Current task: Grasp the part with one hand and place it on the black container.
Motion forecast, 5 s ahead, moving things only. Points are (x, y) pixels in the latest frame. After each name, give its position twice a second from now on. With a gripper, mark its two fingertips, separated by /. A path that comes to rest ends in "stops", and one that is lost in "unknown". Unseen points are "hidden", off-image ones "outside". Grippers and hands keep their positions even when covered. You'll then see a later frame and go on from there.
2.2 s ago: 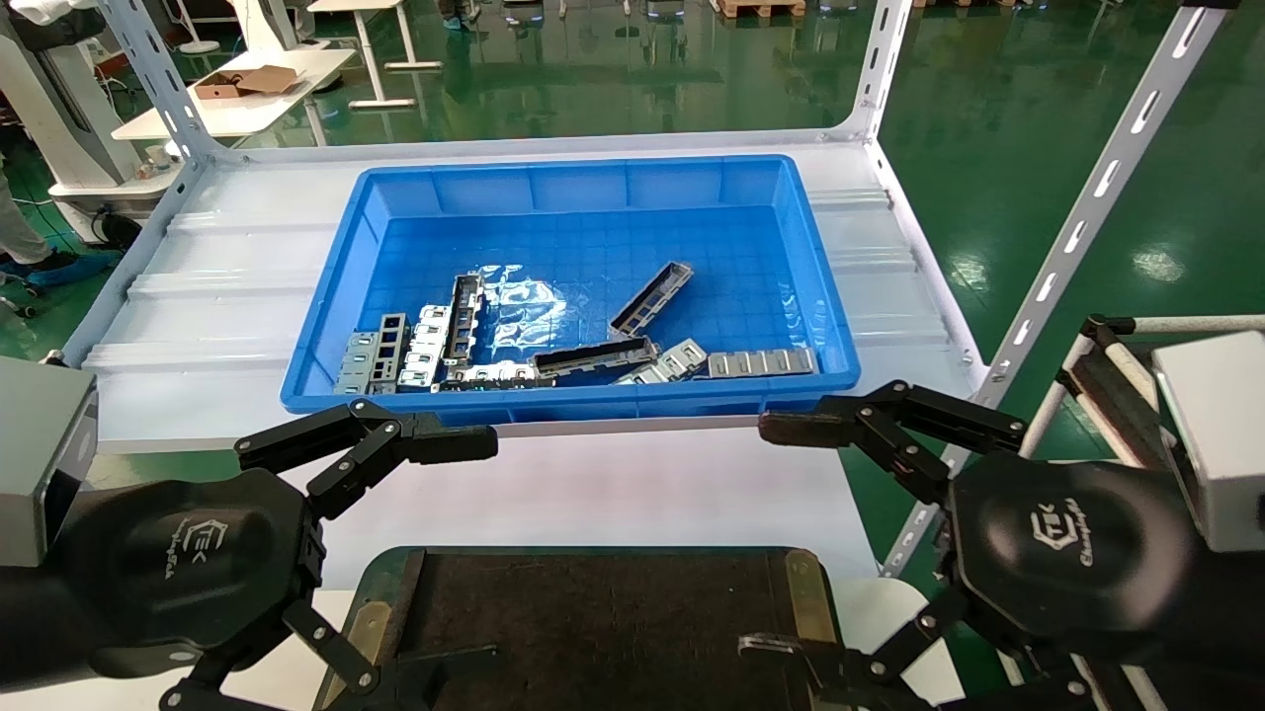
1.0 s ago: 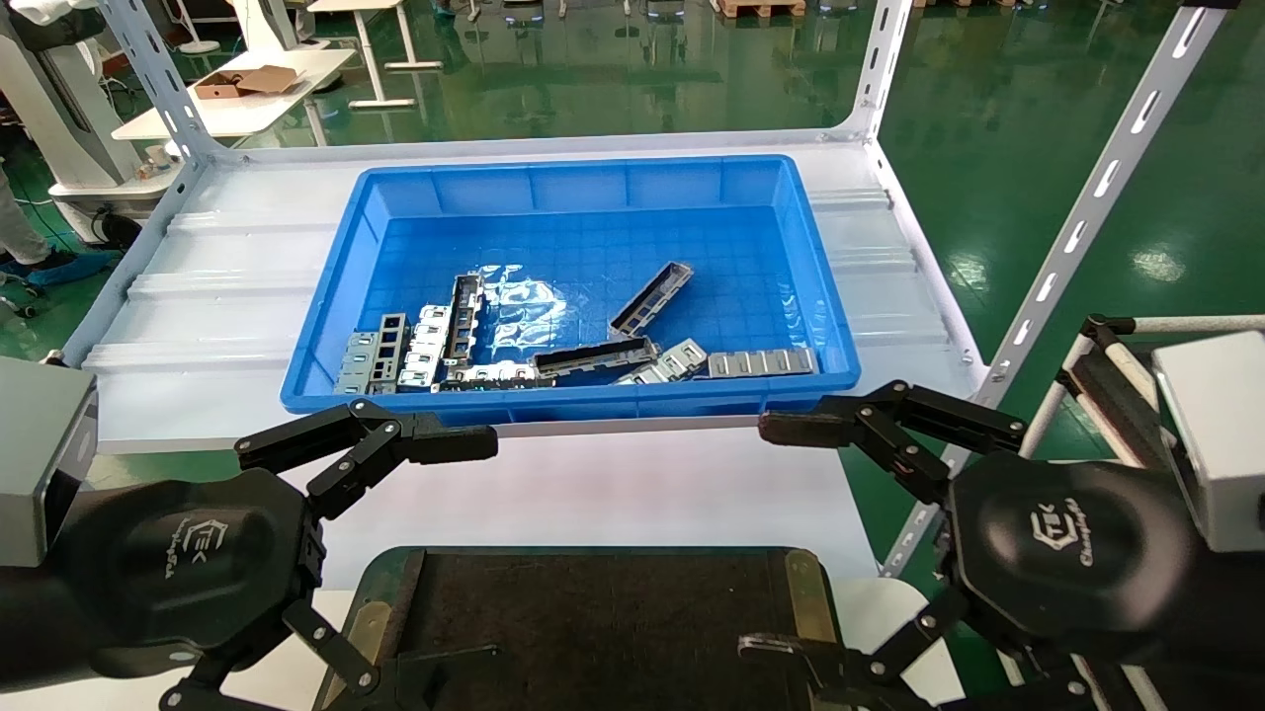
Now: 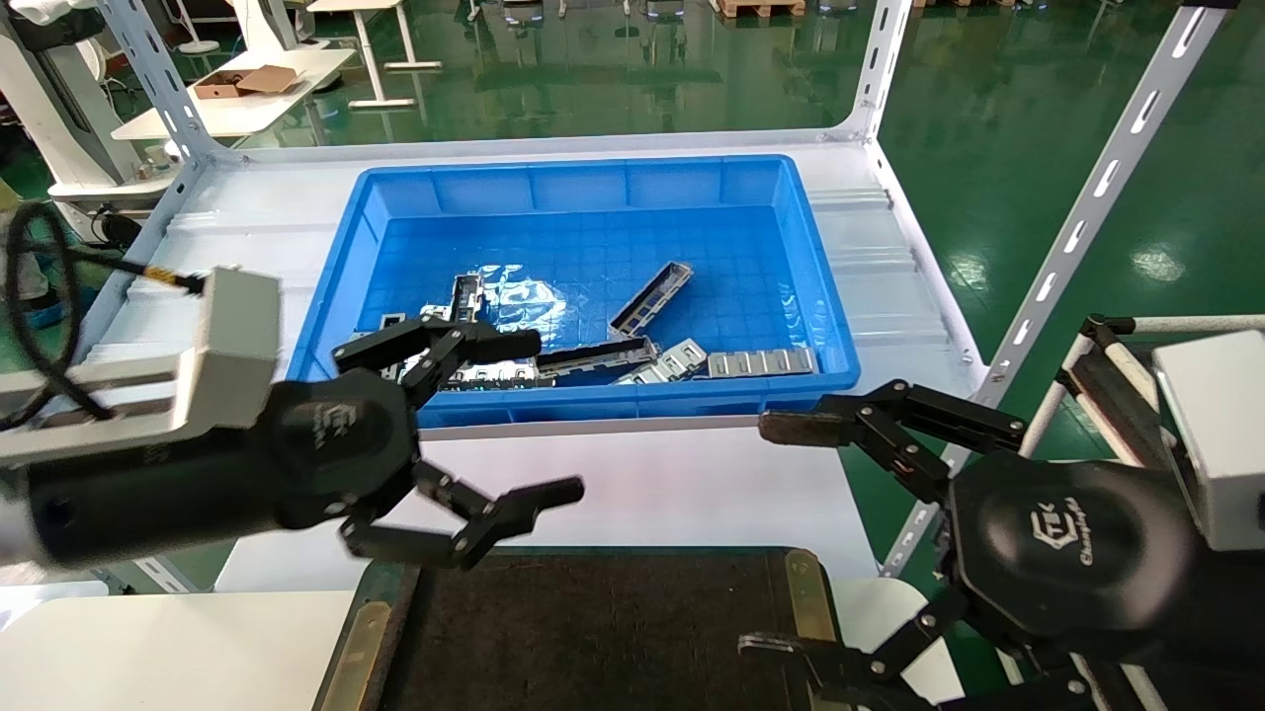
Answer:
long metal slotted part: (652, 298) (652, 298) (652, 298) (652, 298) (652, 298) (652, 298) (652, 299) (650, 300) (666, 239) (694, 263) (737, 438)
robot's left gripper: (527, 467)/(502, 346) (604, 359)/(565, 274) (658, 302)/(610, 241) (650, 310)/(602, 258) (637, 326)/(589, 278) (643, 331)/(596, 287) (638, 329)/(603, 298) (628, 316)/(611, 302) (639, 262)/(626, 251) (647, 285)/(635, 269) (657, 446)/(648, 424)
robot's right gripper: (769, 618)/(778, 448) (769, 618)/(778, 448) (769, 618)/(778, 448) (769, 618)/(778, 448) (769, 618)/(778, 448) (764, 611)/(773, 452) (749, 581)/(757, 471) (739, 543)/(743, 501) (739, 526)/(740, 516) stops

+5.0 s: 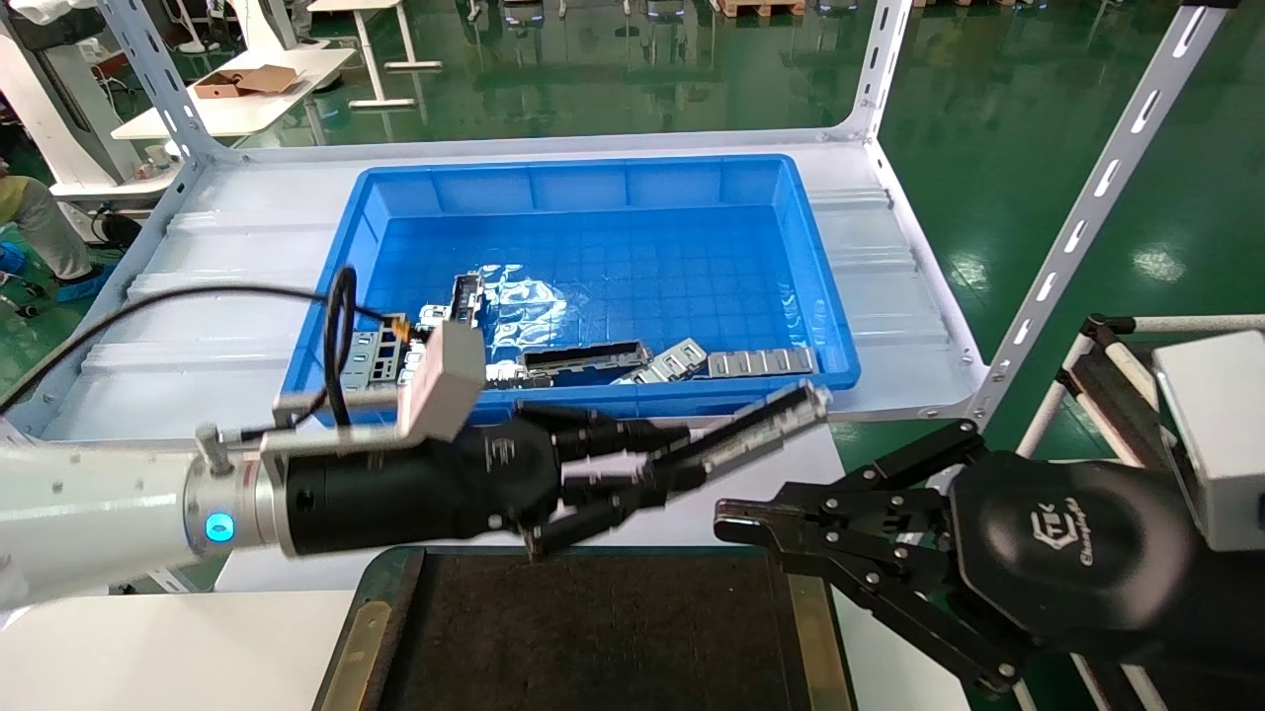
long metal slotted part: (737, 438) (710, 530) (682, 622) (661, 603) (646, 598) (635, 605) (643, 610) stops
robot's left gripper: (657, 446)/(648, 424) (667, 628)/(656, 606) (656, 646)/(641, 633) (649, 630)/(633, 625) (636, 625)/(620, 624) (627, 631)/(612, 632) (630, 638)/(613, 639) (644, 635)/(614, 635) (664, 646)/(612, 630) (642, 691)/(587, 646) outside/(559, 652)
robot's right gripper: (739, 525)/(739, 517) (739, 525)/(739, 517) (739, 525)/(739, 517) (739, 525)/(739, 517) (739, 525)/(739, 517) (739, 525)/(739, 517) (739, 526)/(740, 516) (739, 544)/(743, 499) (750, 585)/(759, 468) (765, 612)/(775, 451) (769, 618)/(778, 448)

